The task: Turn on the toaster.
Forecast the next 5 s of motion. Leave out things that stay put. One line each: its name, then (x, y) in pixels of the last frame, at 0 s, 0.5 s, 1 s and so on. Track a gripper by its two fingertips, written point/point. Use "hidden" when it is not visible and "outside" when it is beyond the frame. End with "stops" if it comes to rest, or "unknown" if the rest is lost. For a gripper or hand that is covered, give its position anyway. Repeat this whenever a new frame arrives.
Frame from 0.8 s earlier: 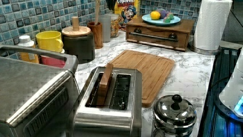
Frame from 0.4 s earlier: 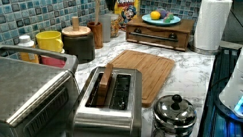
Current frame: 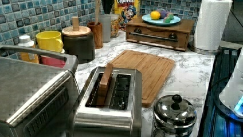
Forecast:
wooden toast slice: (105, 86) (105, 86) (105, 86) (105, 86) (105, 86) (105, 86) (105, 88) (105, 90) (103, 95) (102, 98) (102, 98)
black robot gripper: (107, 13)/(110, 12) (113, 26)/(115, 25) (119, 39)/(120, 37) (122, 50)/(123, 48) (122, 59)/(122, 58) (119, 63)/(119, 61) (119, 69)/(119, 67) (119, 75)/(120, 73) (118, 82)/(119, 80) (117, 85)/(118, 84) (117, 86)/(118, 84)

